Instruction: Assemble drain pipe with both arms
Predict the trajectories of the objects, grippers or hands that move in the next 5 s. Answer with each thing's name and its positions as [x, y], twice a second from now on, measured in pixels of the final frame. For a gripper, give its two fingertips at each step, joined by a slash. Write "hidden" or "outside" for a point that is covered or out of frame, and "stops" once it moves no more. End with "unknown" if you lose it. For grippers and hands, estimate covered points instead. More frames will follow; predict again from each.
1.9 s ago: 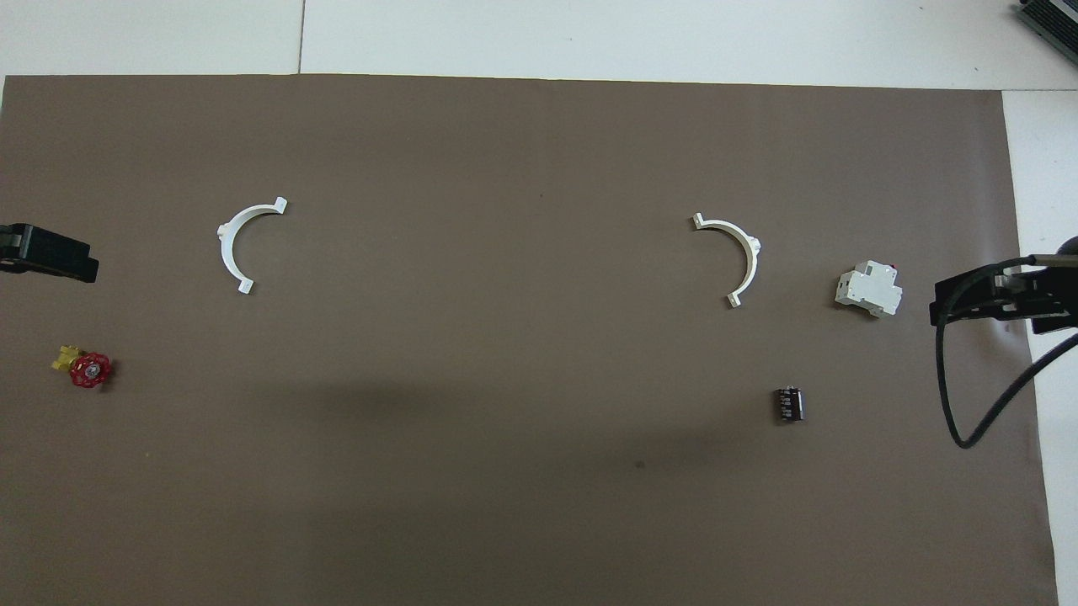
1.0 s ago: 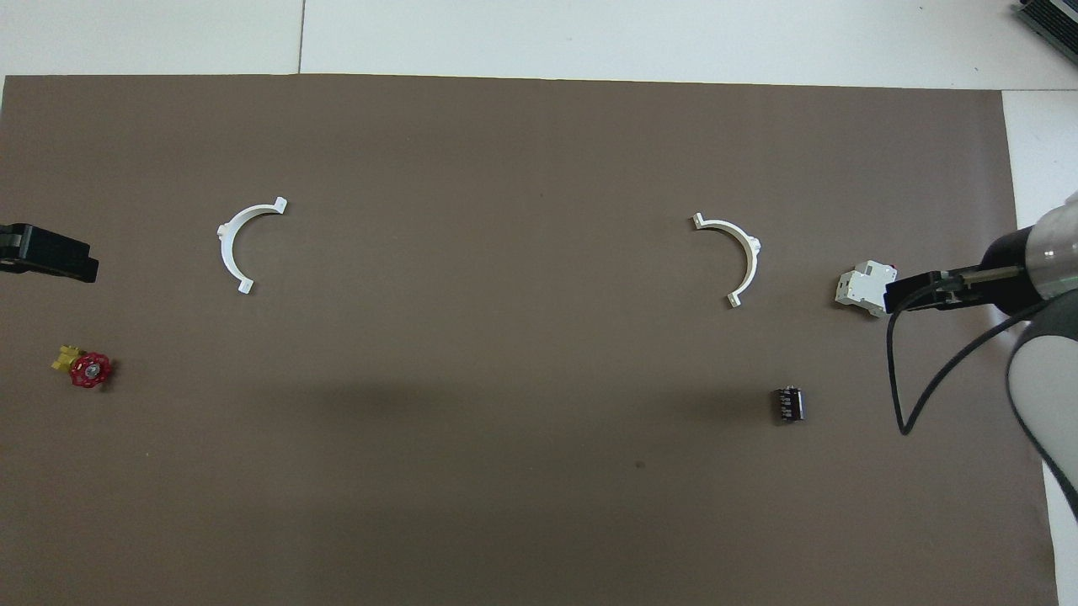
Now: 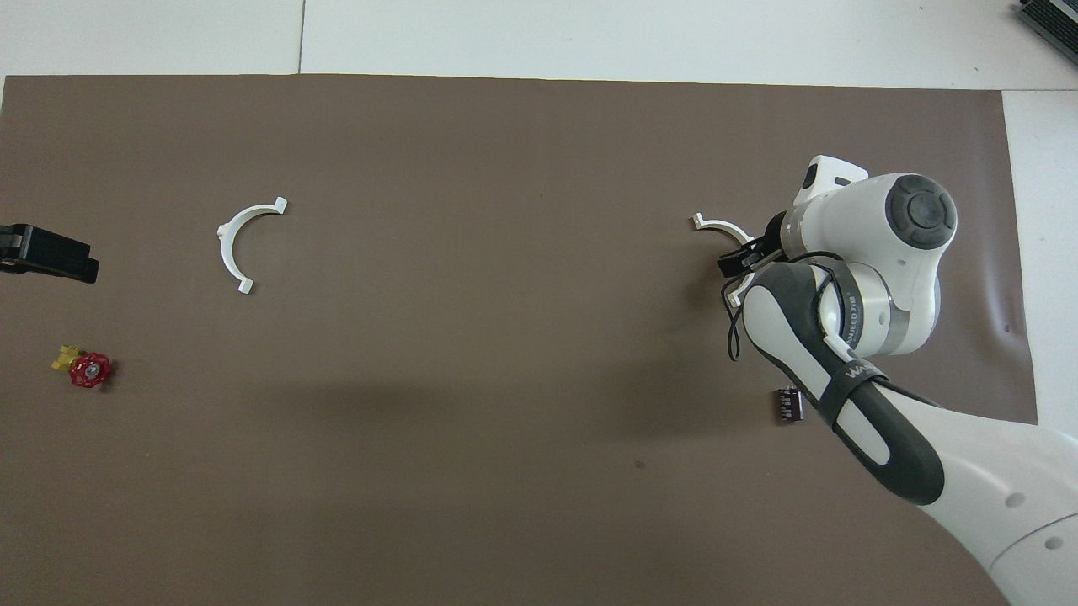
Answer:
white half-ring pipe clamp: [729, 258] [729, 258] [724, 263] [693, 261] [633, 278] [568, 305] [543, 313] stops
robot's left gripper: [84, 270]/outside [84, 270]/outside [84, 270]/outside [84, 270]/outside [84, 271]/outside [93, 263]/outside [132, 249]/[45, 243] [189, 233]/[116, 227] [225, 238]/[159, 235] [237, 226]/[176, 222] [234, 227]/[180, 219]
robot's right gripper: [774, 234]/[727, 260] [769, 236]/[731, 259] [751, 240]/[741, 247] [741, 238]/[730, 243] [660, 271]/[646, 273] [593, 308]/[580, 309] [568, 310]/[555, 311] [568, 310]/[555, 311] [567, 313]/[554, 314] [566, 313]/[552, 314] [588, 297]/[532, 299]

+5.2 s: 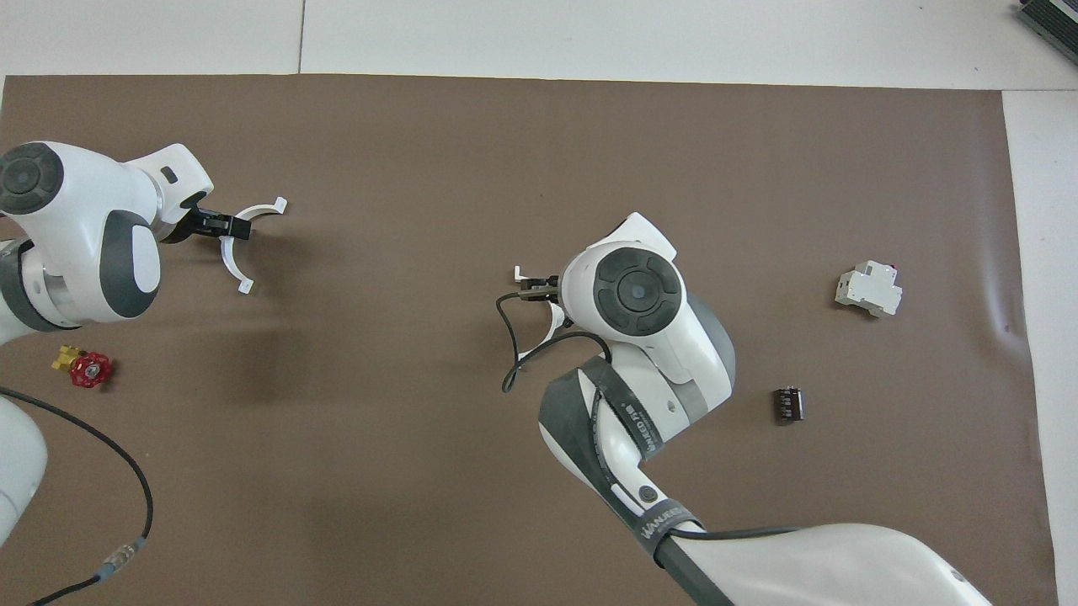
white half-ring pipe clamp: [249, 242] [249, 242] [253, 241] [287, 232] [388, 246] [444, 274] [472, 294] [480, 304] [484, 309] stops
robot's left gripper: [239, 228]/[186, 220] [244, 230]/[196, 223] [234, 227]/[221, 226] [268, 223]/[255, 221] [378, 241]/[365, 240] [434, 266]/[421, 265] [460, 294]/[448, 294] [466, 300]/[453, 299] [471, 305]/[458, 305] [475, 309]/[462, 309] [472, 314]/[460, 314]
robot's right gripper: [608, 287]/[546, 288] [737, 253]/[668, 245] [870, 258]/[794, 241] [1016, 283]/[922, 266] [1070, 308]/[971, 291] [1047, 307]/[949, 294] [1056, 311]/[958, 297] stops

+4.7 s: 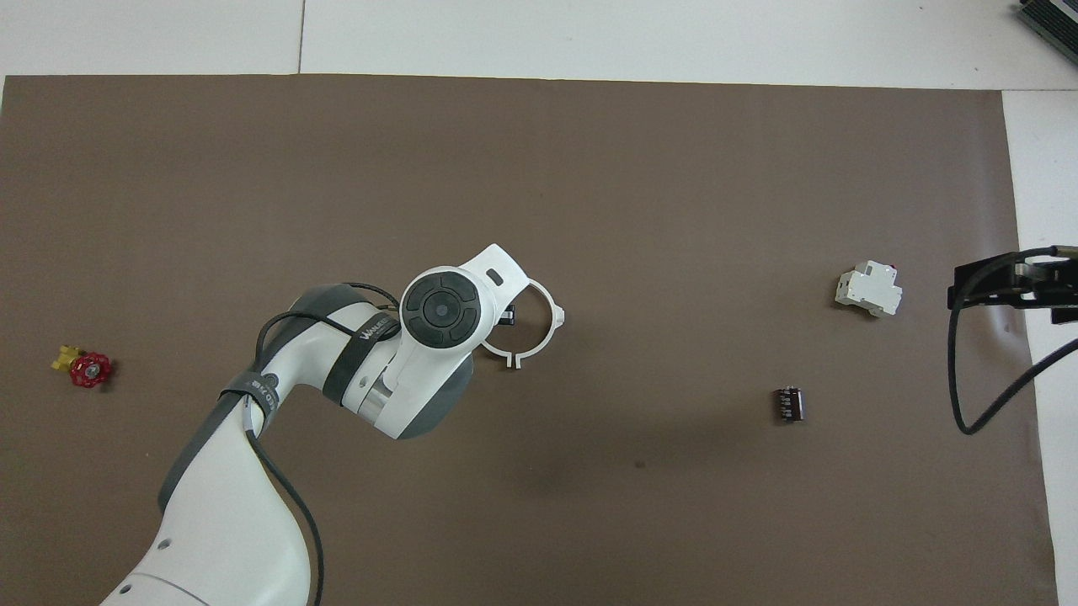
robot's left gripper: [474, 311]/[462, 311] [473, 313]/[460, 313] [477, 309]/[464, 308] [476, 312]/[463, 311] [476, 312]/[463, 311] [477, 310]/[464, 310] [478, 310]/[465, 309] [478, 309]/[465, 309] [495, 306]/[447, 305] [466, 298]/[403, 300] [328, 277]/[258, 276]

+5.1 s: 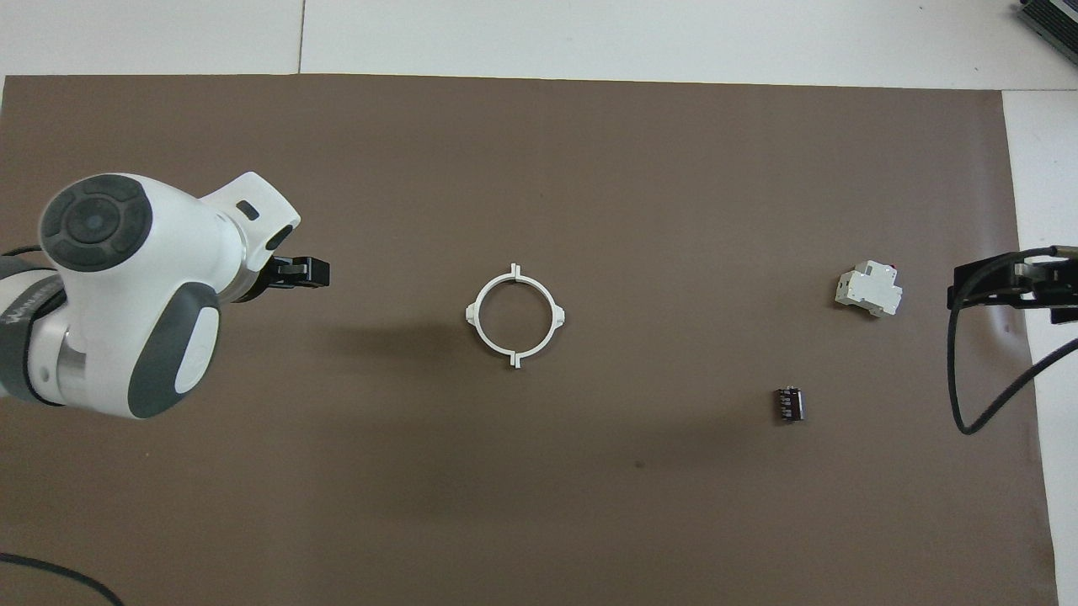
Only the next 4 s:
robot's left gripper: [310, 276]/[238, 278] [171, 295]/[91, 296] [75, 280]/outside [27, 268]/outside [36, 277]/outside [35, 282]/outside [30, 282]/outside [56, 295]/outside [41, 292]/outside

